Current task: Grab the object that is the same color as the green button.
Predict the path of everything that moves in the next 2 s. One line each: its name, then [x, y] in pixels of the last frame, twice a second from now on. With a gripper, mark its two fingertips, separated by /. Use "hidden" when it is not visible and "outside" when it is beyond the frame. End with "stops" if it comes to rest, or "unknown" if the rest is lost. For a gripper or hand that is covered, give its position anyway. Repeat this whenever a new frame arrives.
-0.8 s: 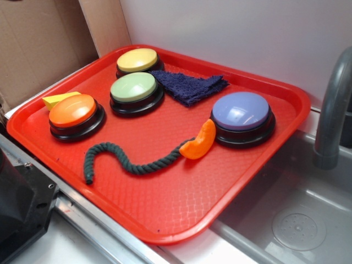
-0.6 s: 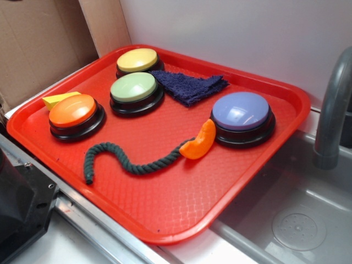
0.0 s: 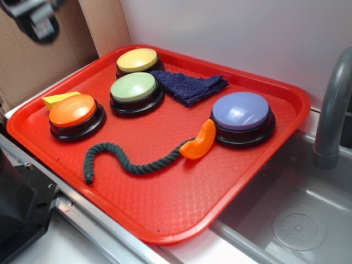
robot's right gripper: [32, 19]/[52, 38] [108, 73]/[112, 104] [138, 125]/[140, 161] [149, 154]/[149, 191] [153, 164]/[153, 189]

